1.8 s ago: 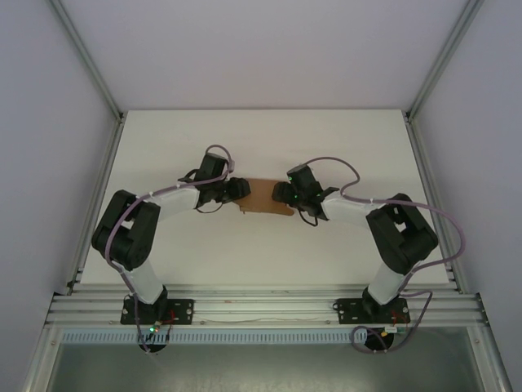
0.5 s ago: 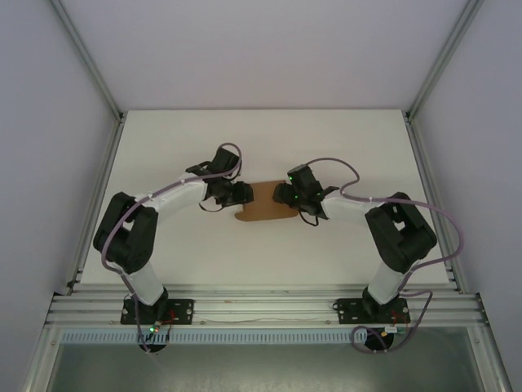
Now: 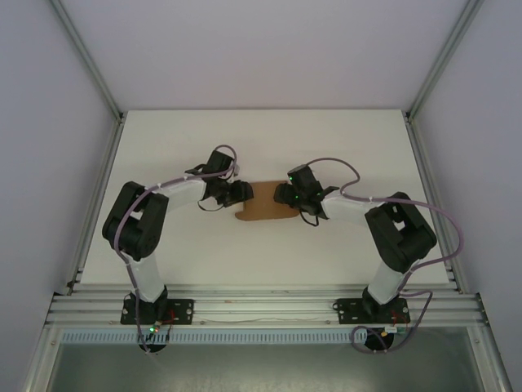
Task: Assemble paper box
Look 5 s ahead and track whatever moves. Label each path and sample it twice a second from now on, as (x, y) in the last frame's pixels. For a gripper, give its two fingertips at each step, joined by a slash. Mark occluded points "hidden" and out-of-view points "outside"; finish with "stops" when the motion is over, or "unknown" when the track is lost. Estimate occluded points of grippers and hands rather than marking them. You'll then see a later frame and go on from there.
brown cardboard box: (268, 201) (268, 198) (267, 199) (268, 191) (272, 184) (285, 187) (285, 188) (285, 189) (277, 195) (272, 200) (272, 201)
robot's left gripper: (244, 200)/(255, 197) (248, 197)/(251, 196) (248, 197)/(250, 196) (245, 196)/(249, 193) (239, 169)/(258, 175) (253, 181)/(264, 212) (261, 184)/(266, 216) (262, 187)/(264, 200) (257, 193)/(258, 205) (255, 201)/(257, 209) (256, 202)/(257, 210)
robot's right gripper: (274, 195)/(293, 196) (279, 192)/(299, 194) (273, 192)/(288, 197) (270, 188)/(276, 192) (280, 176)/(285, 181) (294, 182)/(298, 192) (291, 182)/(294, 194) (290, 182)/(293, 194) (309, 161)/(321, 185) (315, 167)/(336, 160) (297, 186)/(308, 174)

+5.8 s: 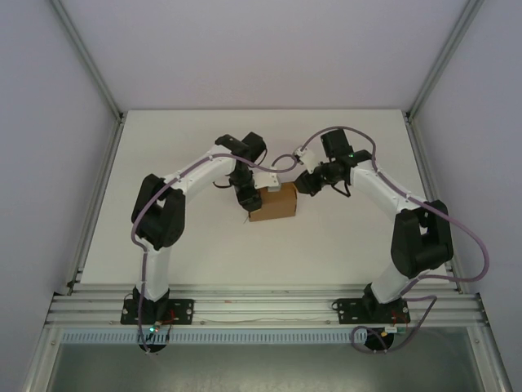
robot's left gripper: (257, 202)/(259, 210) (257, 202)/(260, 210) (259, 202)/(261, 210) (258, 201)/(260, 209) (258, 199)/(261, 210) (250, 187)/(260, 203) (247, 192)/(250, 196) (251, 187)/(251, 187) stops
robot's right gripper: (291, 183)/(292, 181) (290, 183)/(290, 183) (290, 184)/(291, 184) (292, 188)/(292, 187) stops

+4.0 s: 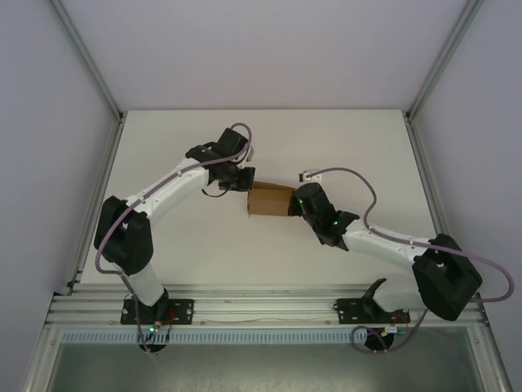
robot's left gripper: (252, 186)/(253, 186) (253, 187)/(253, 187) (251, 190)/(252, 190) (251, 194)/(252, 194) (253, 194)/(253, 194) (254, 193)/(255, 193) (254, 193)/(255, 193) (247, 190)/(259, 193) (239, 175)/(256, 175) (249, 187)/(255, 187) (250, 192)/(253, 193)
robot's right gripper: (292, 191)/(292, 191) (291, 191)/(292, 191) (291, 191)/(292, 191) (291, 195)/(292, 194) (290, 202)/(296, 199) (293, 189)/(316, 183) (296, 184)/(313, 182) (295, 187)/(310, 186) (294, 187)/(310, 186) (294, 188)/(309, 187) (294, 189)/(306, 188)

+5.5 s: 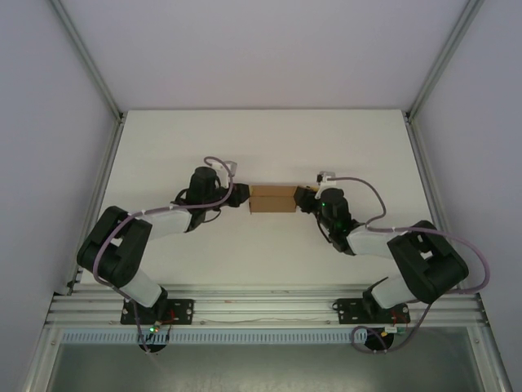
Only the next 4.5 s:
brown cardboard box: (273, 198) (273, 199) (275, 201) (274, 201) hidden hidden hidden (284, 195) stops
robot's left gripper: (251, 191)/(254, 192) (245, 187)/(259, 189) (218, 172)/(244, 175) (194, 193)/(222, 193) (189, 192)/(218, 191) (188, 195)/(216, 194) (189, 197)/(217, 196) (156, 181)/(187, 175) (147, 189)/(175, 184) (151, 182)/(179, 178)
robot's right gripper: (293, 190)/(302, 188) (290, 188)/(307, 185) (272, 191)/(288, 167) (268, 203)/(267, 185) (273, 193)/(273, 183) (276, 205)/(275, 180) (270, 223)/(271, 192) (338, 181)/(368, 173) (350, 187)/(379, 189) (355, 175)/(383, 178)

